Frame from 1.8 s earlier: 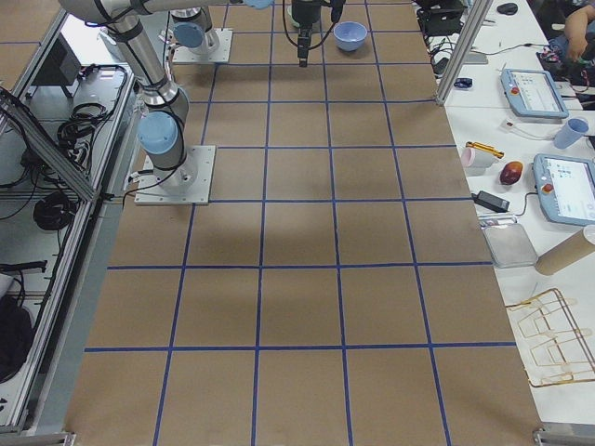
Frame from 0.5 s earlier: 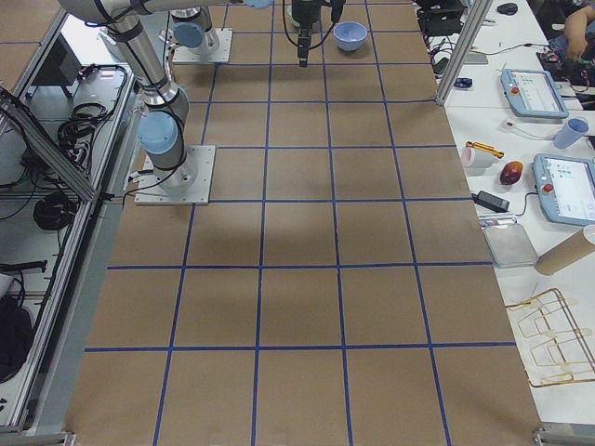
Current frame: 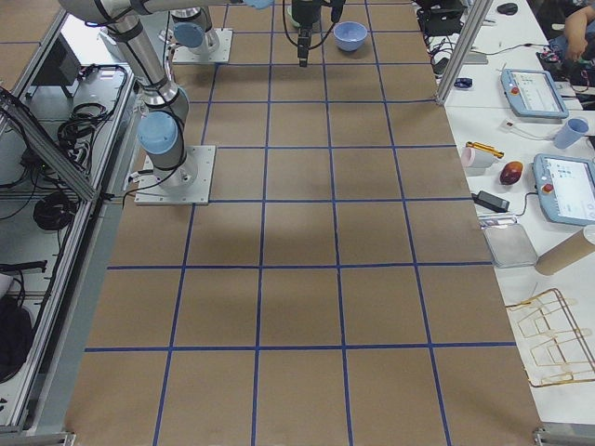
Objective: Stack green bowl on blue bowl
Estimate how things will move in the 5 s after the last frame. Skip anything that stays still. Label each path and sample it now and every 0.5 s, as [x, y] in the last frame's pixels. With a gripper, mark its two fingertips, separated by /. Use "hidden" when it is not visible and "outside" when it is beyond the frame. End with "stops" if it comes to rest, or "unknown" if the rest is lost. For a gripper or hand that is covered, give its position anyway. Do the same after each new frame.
robot's left gripper: outside outside outside outside outside outside outside/[303, 3] [300, 4]/[300, 11] [296, 8]/[296, 14] [295, 10]/[296, 17] [296, 14]/[296, 18]

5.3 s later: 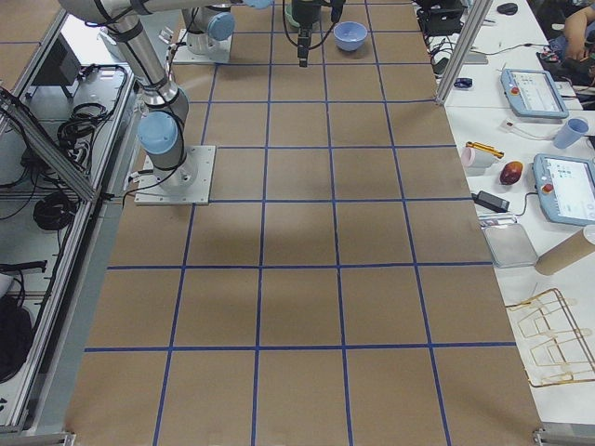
green bowl: [301, 17] [301, 17] [301, 16] [306, 11] [312, 6] [318, 1] [330, 8] [343, 14] [354, 20] [353, 24] [352, 28]
robot's left gripper: [296, 16]/[296, 17] [297, 16]/[297, 17] [298, 13]/[298, 14] [304, 4]/[304, 5] outside [325, 6]/[325, 7] [339, 13]/[339, 13] [346, 19]/[346, 19] stops

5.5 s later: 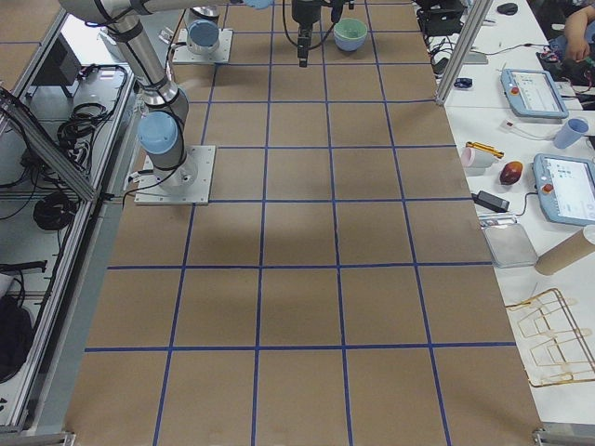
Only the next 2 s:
robot's left gripper: [344, 3]/[347, 10] outside/[338, 4] outside outside outside

